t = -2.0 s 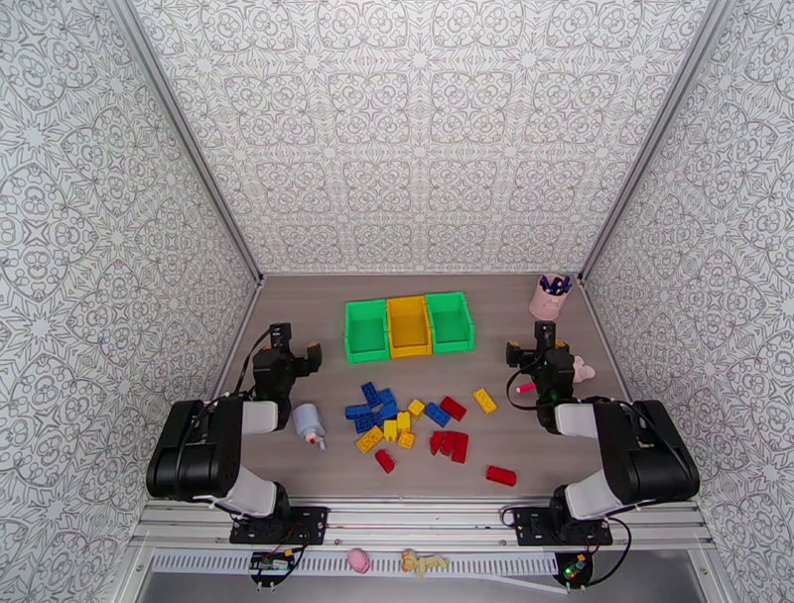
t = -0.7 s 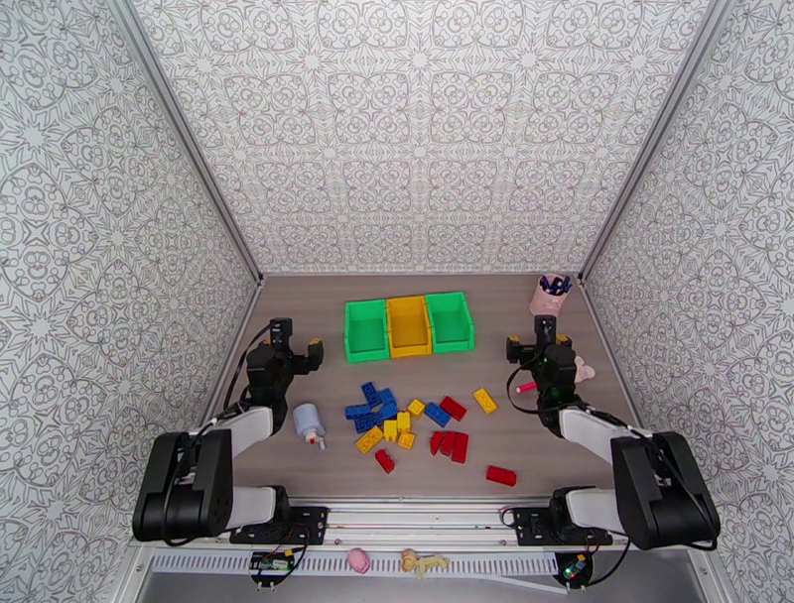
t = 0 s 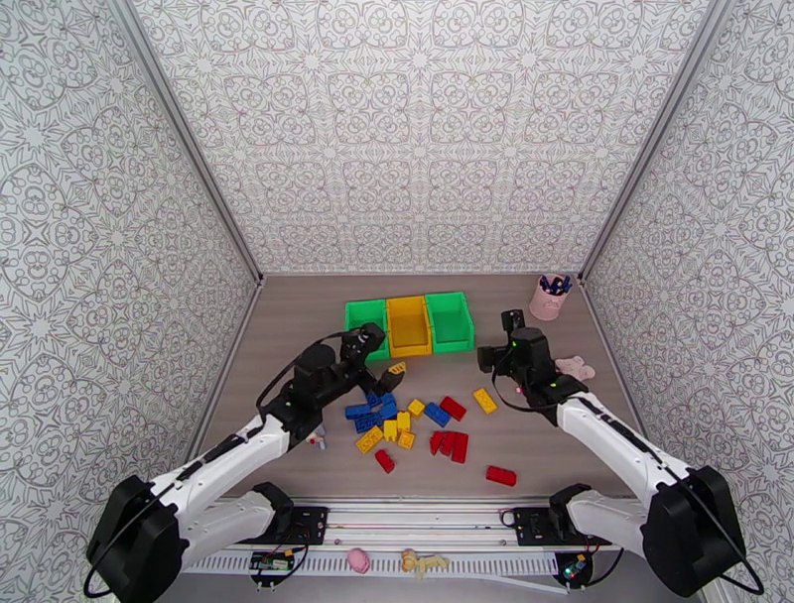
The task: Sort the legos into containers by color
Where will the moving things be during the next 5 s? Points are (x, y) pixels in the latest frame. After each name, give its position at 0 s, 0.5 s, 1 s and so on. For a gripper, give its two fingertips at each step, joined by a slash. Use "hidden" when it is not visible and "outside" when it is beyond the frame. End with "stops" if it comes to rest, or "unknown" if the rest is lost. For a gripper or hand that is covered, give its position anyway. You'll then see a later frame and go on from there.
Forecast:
long yellow lego brick: (485, 401) (485, 401) (485, 401) (486, 402) hidden hidden hidden (454, 326) stops
left gripper: (371, 340)/(404, 365) (387, 358)/(416, 388) (403, 376)/(427, 411) (407, 380)/(429, 416) (403, 376)/(426, 411) (391, 368)/(421, 398) (382, 368)/(414, 397) (379, 372)/(411, 402) (384, 384)/(409, 419) (390, 394)/(410, 438) (393, 386)/(412, 440)
right gripper: (485, 351)/(530, 349) (480, 376)/(515, 370) (475, 400)/(501, 392) (478, 404)/(495, 397) (478, 386)/(493, 380) (457, 336)/(471, 331) (445, 332)/(460, 327) (445, 335)/(471, 328) (449, 370)/(474, 360) (444, 413)/(466, 401) (446, 412)/(465, 400)

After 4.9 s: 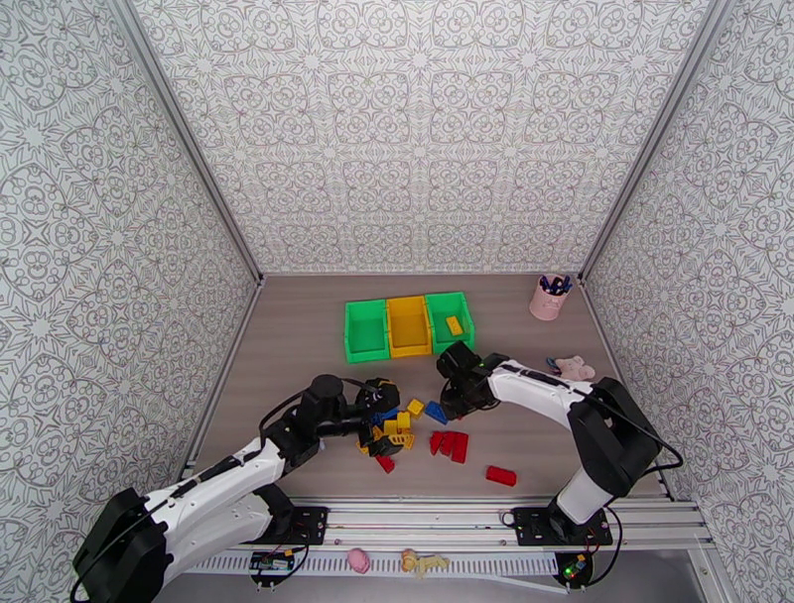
red lego brick: (453, 408) (455, 403) (457, 400) (457, 399) hidden hidden hidden hidden (407, 326) stops
left gripper: (392, 386)/(412, 440) (395, 386)/(412, 440) (396, 387)/(412, 440) (398, 388)/(411, 440) (398, 388)/(411, 440) (395, 386)/(409, 437) (380, 377)/(404, 424) (365, 368)/(399, 409) (350, 360)/(395, 393) (342, 368)/(386, 378) (354, 390)/(383, 384)
right gripper: (445, 413)/(465, 401) (448, 408)/(466, 398) (452, 406)/(469, 396) (452, 405)/(467, 395) (454, 403)/(468, 393) (454, 397)/(468, 389) (446, 378)/(460, 371) (423, 352)/(439, 346) (401, 326)/(418, 320) (409, 341)/(432, 325) (416, 363)/(437, 335)

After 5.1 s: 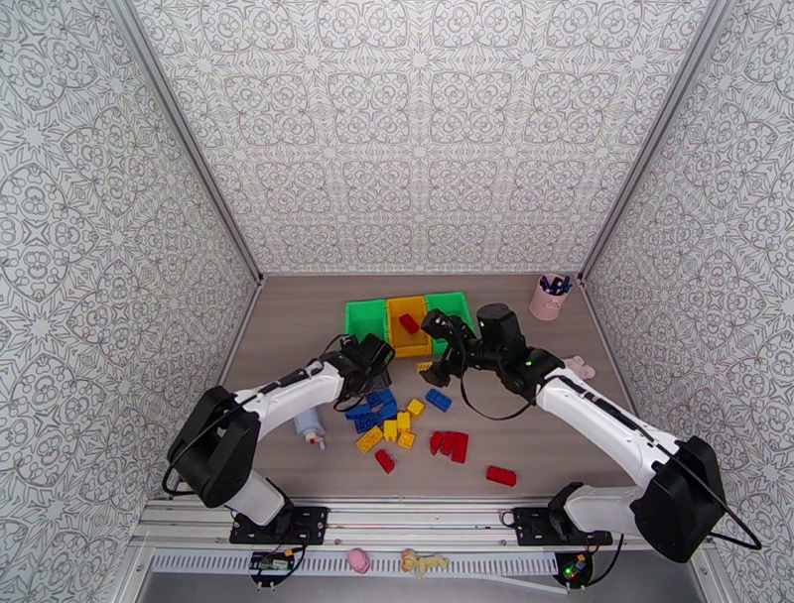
dark blue lego brick: (371, 393) (371, 393) (371, 393) hidden (373, 329) stops
left gripper: (356, 395)/(382, 386) (361, 398)/(381, 392) (363, 385)/(377, 382) (360, 356)/(375, 353) (362, 331)/(379, 330) (349, 316)/(375, 314) (326, 318)/(359, 313) (314, 328)/(349, 320) (316, 331)/(350, 323) (317, 332)/(352, 325) (332, 338)/(372, 335)
right gripper: (417, 367)/(438, 337) (418, 372)/(438, 341) (417, 371)/(438, 340) (416, 365)/(437, 336) (417, 360)/(440, 331) (418, 364)/(440, 336) (415, 389)/(431, 363) (411, 411)/(419, 391) (411, 411)/(420, 398) (412, 405)/(420, 393) (430, 368)/(441, 360)

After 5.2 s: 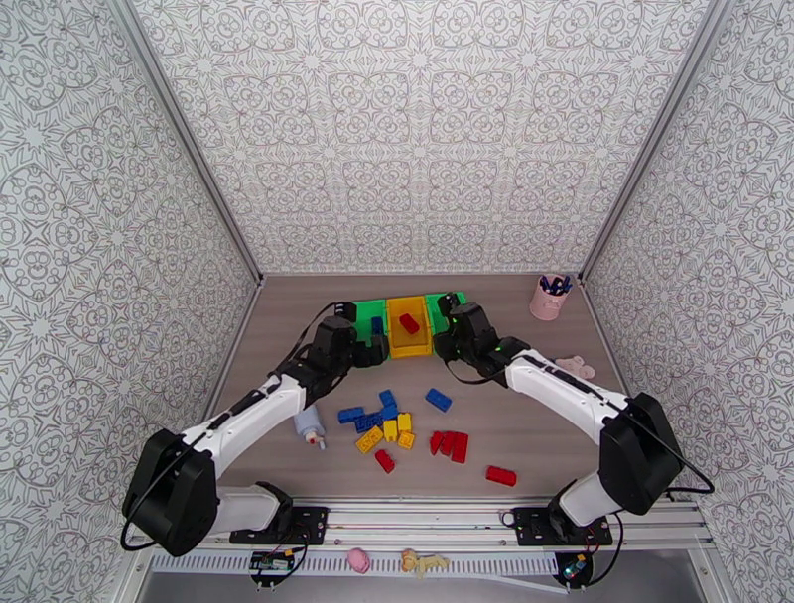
blue lego brick: (438, 400) (438, 400) (438, 400) (438, 400) (438, 400) hidden hidden hidden hidden (361, 329) (361, 328)
left gripper: (340, 341)/(383, 341) (360, 341)/(401, 353) (382, 340)/(419, 366) (382, 356)/(415, 387) (384, 378)/(410, 414) (380, 381)/(405, 416) (375, 383)/(400, 417) (370, 385)/(396, 418) (364, 383)/(393, 414) (358, 382)/(390, 410) (364, 386)/(392, 417)
right gripper: (440, 349)/(453, 342) (440, 340)/(458, 336) (440, 331)/(463, 329) (435, 359)/(458, 352) (427, 398)/(445, 385) (424, 394)/(439, 381) (420, 386)/(434, 375) (417, 378)/(428, 368) (393, 358)/(408, 349) (368, 335)/(386, 329) (380, 346)/(402, 341)

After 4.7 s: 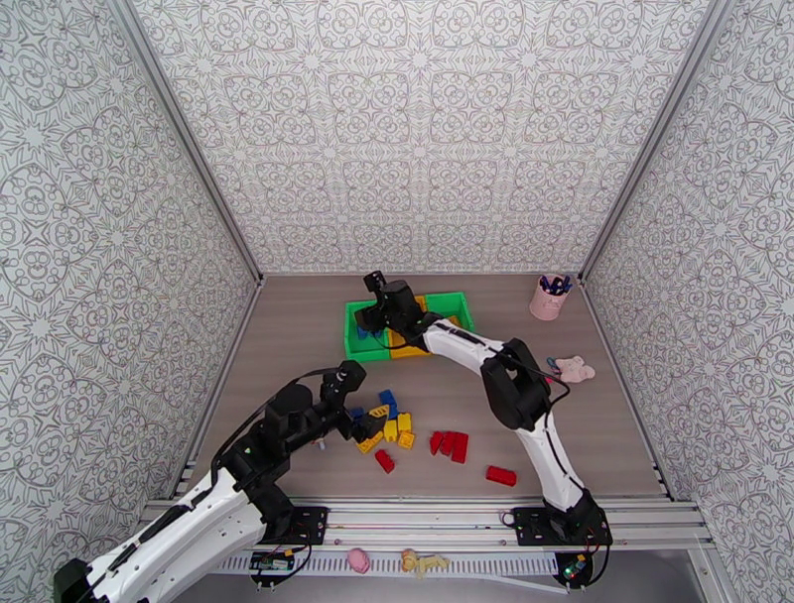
red lego brick: (501, 475) (501, 475) (501, 475) (501, 475) (501, 475) hidden hidden hidden hidden hidden (408, 336)
left gripper: (355, 381)/(388, 408) (372, 390)/(396, 425) (388, 397)/(402, 440) (396, 397)/(405, 442) (399, 397)/(406, 443) (399, 396)/(405, 441) (390, 386)/(401, 431) (378, 380)/(399, 418) (370, 379)/(399, 412) (373, 383)/(400, 416) (380, 388)/(401, 426)
right gripper: (356, 325)/(376, 319) (401, 365)/(426, 360) (444, 407)/(470, 400) (479, 457)/(496, 442) (493, 478)/(502, 464) (494, 473)/(500, 460) (466, 421)/(477, 412) (432, 368)/(445, 364) (405, 337)/(421, 336) (399, 334)/(418, 331) (418, 366)/(433, 351)

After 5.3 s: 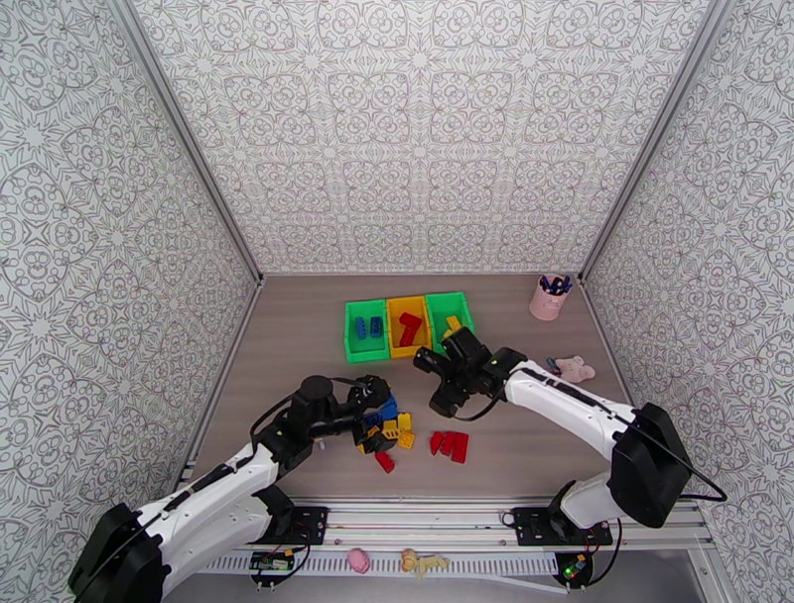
red lego brick: (448, 443) hidden hidden hidden hidden hidden hidden hidden hidden hidden (418, 337)
left gripper: (385, 392)/(399, 433) (386, 385)/(398, 435) (383, 383)/(397, 434) (383, 382)/(396, 433) (381, 377)/(396, 428) (379, 374)/(395, 423) (375, 375)/(392, 422) (371, 376)/(390, 422) (380, 381)/(394, 429) (389, 386)/(399, 437) (397, 390)/(403, 443)
right gripper: (438, 408)/(445, 386) (454, 454)/(438, 439) (455, 449)/(439, 442) (453, 445)/(440, 440) (447, 428)/(436, 422) (429, 387)/(421, 379) (423, 362)/(412, 356) (417, 336)/(403, 334) (435, 370)/(419, 369) (455, 406)/(436, 406) (470, 435)/(449, 435)

